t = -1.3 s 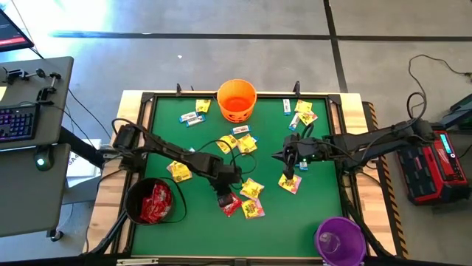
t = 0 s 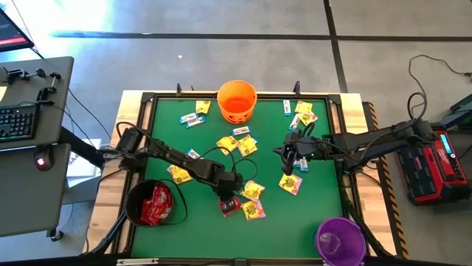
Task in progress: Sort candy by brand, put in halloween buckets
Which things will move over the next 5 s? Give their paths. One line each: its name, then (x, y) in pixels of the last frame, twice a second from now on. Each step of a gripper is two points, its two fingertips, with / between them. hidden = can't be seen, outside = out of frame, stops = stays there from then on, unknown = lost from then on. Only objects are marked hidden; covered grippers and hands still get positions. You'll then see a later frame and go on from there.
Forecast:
red candy packet: (230, 205) (207, 206) (183, 207) (160, 208) (160, 210) (158, 211) stops
robot's left gripper: (230, 198)/(230, 199) (217, 190)/(217, 190) (170, 192)/(170, 192) (158, 199)/(158, 199) (155, 199)/(155, 199) (156, 203)/(157, 208) (179, 195)/(179, 195) (205, 160)/(205, 160) (212, 146)/(212, 146) (217, 139)/(217, 139) (217, 139)/(217, 139)
robot's right gripper: (273, 151)/(273, 151) (273, 151)/(273, 151) (271, 150)/(271, 150) (269, 153)/(269, 153) (269, 153)/(269, 153) (269, 156)/(269, 153) (269, 146)/(273, 141) (293, 127)/(300, 126) (288, 125)/(297, 126) (287, 127)/(296, 129) (294, 133)/(297, 133)

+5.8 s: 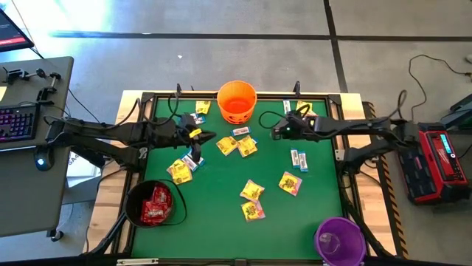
blue and white candy bar: hidden (271, 137) (271, 138) (270, 138) (268, 138) (261, 135) (249, 129) hidden hidden hidden (243, 111)
robot's left gripper: (216, 134)/(216, 134) (216, 133)/(216, 133) (215, 135)/(215, 135) (215, 136)/(215, 136) (215, 136)/(215, 136) (215, 135)/(215, 135) (209, 127)/(209, 127) stops
robot's right gripper: (280, 130)/(280, 130) (275, 132)/(277, 132) (277, 142)/(281, 134) (275, 143)/(277, 137) (276, 141)/(276, 141) (270, 137)/(270, 137) (252, 123)/(252, 123) (244, 99)/(244, 99) (243, 103)/(243, 103) (241, 106)/(243, 104) (244, 92)/(246, 90)

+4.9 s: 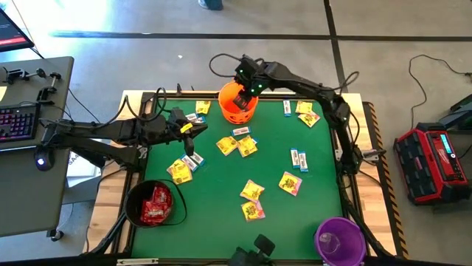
blue and white candy bar: (287, 107) (287, 107) (287, 107) (287, 107) (287, 107) (287, 107) hidden (287, 107) hidden hidden (280, 117)
robot's right gripper: (242, 97)/(245, 94) (250, 84)/(250, 84) (262, 96)/(262, 96) (286, 117)/(287, 117) (287, 120)/(295, 119) (282, 118)/(291, 117) (283, 116)/(287, 116) (284, 117)/(285, 117) (282, 112)/(282, 112) (281, 118)/(281, 117) (278, 121)/(285, 119)

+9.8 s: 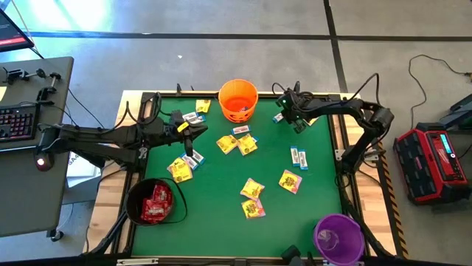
blue and white candy bar: (280, 116) (280, 111) (271, 97) (258, 92) (244, 103) stops
robot's right gripper: (283, 118)/(283, 118) (282, 111)/(282, 111) (277, 96)/(277, 96) (257, 80)/(257, 80) (235, 84)/(235, 84) (247, 101)/(247, 101) (273, 144)/(273, 144) (289, 154)/(295, 153) (288, 149)/(298, 148) (287, 153)/(295, 151) (289, 152)/(293, 151)

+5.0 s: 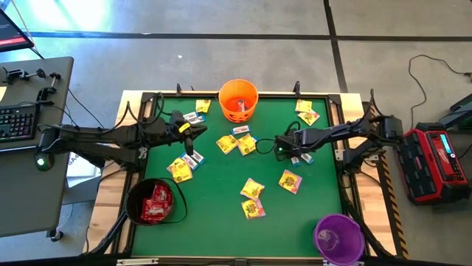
blue and white candy bar: (294, 157) (283, 152) (272, 146) (260, 132) (252, 115) (247, 108) (243, 102) (240, 96) (238, 100) (235, 104) (235, 106)
robot's right gripper: (289, 152)/(293, 151) (281, 149)/(285, 147) (268, 144)/(271, 142) (254, 129)/(257, 127) (245, 111)/(248, 109) (243, 102)/(246, 100) (239, 93)/(242, 91) (232, 86)/(235, 84) (232, 95)/(235, 93) (234, 98)/(237, 96) (230, 91)/(237, 86)

